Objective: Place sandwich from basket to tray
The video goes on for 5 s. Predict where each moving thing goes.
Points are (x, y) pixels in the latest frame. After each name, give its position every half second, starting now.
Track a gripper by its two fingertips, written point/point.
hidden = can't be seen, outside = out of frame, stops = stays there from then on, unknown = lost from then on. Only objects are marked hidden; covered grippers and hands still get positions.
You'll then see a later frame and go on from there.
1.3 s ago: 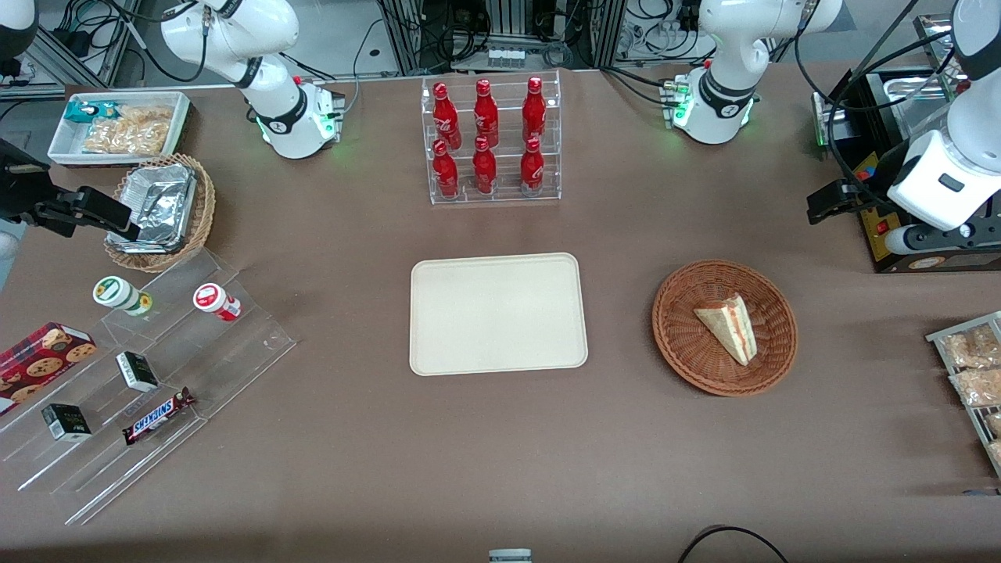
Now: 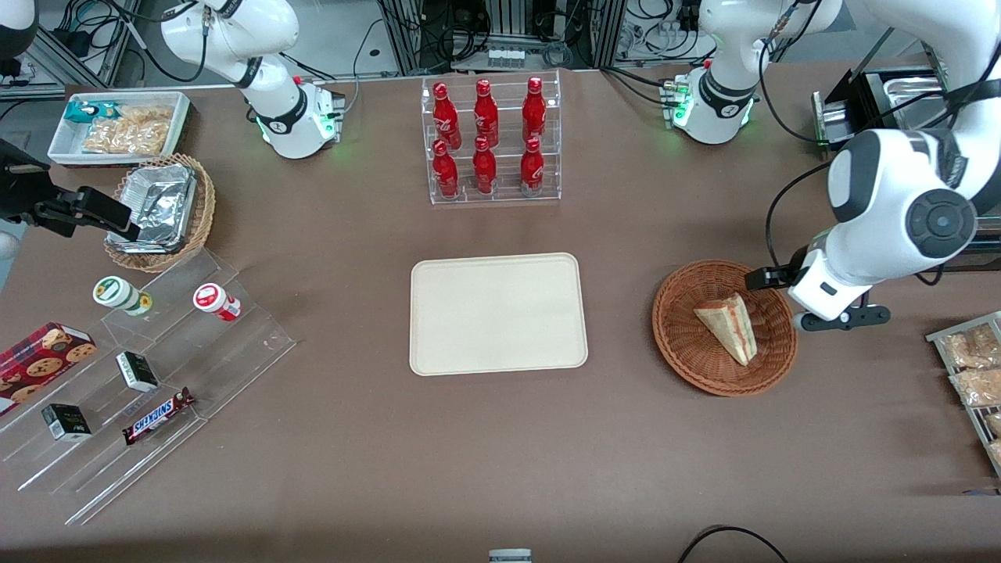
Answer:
triangular sandwich: (729, 327) (729, 327) (729, 327) (729, 327) (732, 323) (722, 315) (668, 309) (588, 317) (531, 321) (510, 319) (502, 314)
gripper: (752, 287)/(801, 281) (731, 298)/(774, 283) (721, 316)/(753, 290) (713, 322)/(742, 295) (721, 316)/(732, 306) (723, 298)/(731, 292) (662, 283)/(669, 280) (578, 291)/(585, 290) (519, 299)/(525, 297) (506, 301)/(512, 300) (495, 291)/(501, 290)

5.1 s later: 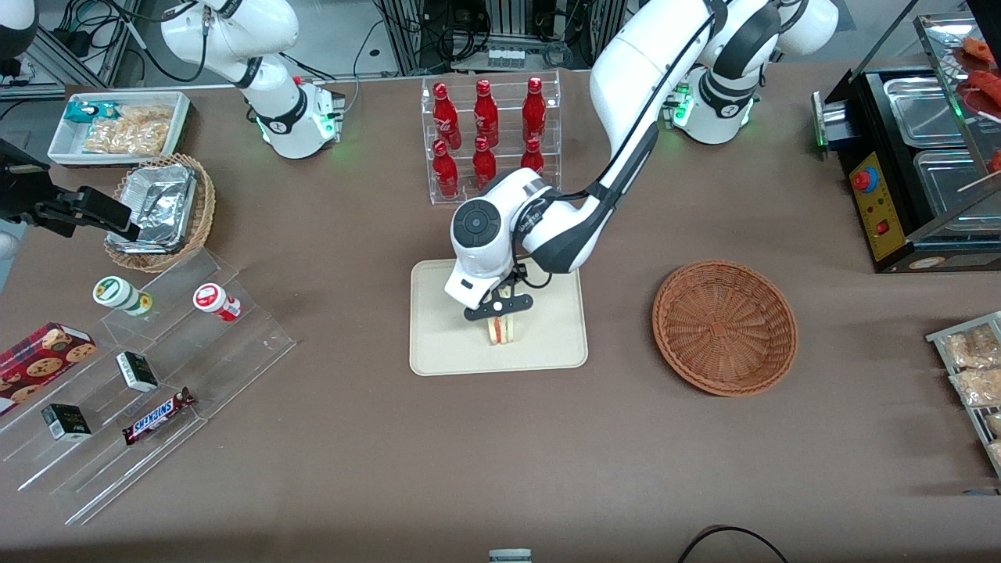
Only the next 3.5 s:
gripper: (494, 291)/(500, 289) (485, 296)/(508, 290) (470, 285)/(515, 276) (522, 276)/(569, 260) (629, 282)/(681, 270) (725, 236)/(783, 233) (812, 199)/(875, 200) (834, 188)/(901, 188)

